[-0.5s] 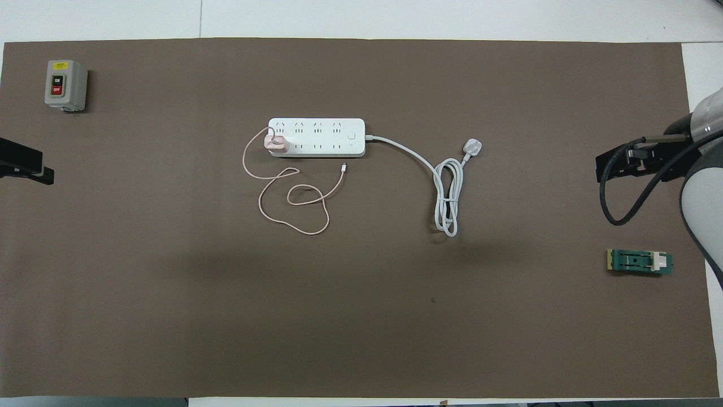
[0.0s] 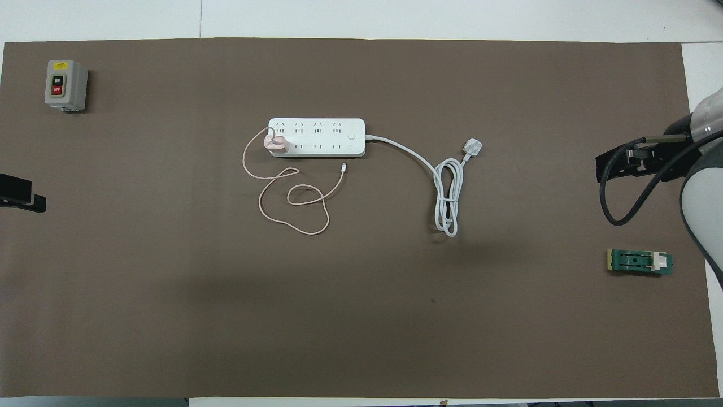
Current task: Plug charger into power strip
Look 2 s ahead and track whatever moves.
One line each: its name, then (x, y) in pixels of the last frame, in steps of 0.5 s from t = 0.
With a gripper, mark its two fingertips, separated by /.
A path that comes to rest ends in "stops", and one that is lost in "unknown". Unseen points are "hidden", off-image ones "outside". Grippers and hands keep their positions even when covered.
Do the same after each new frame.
robot's left gripper: (37, 206)/outside (66, 200)/(9, 210) (70, 197)/(12, 206) (58, 194)/outside (67, 194)/(7, 202)

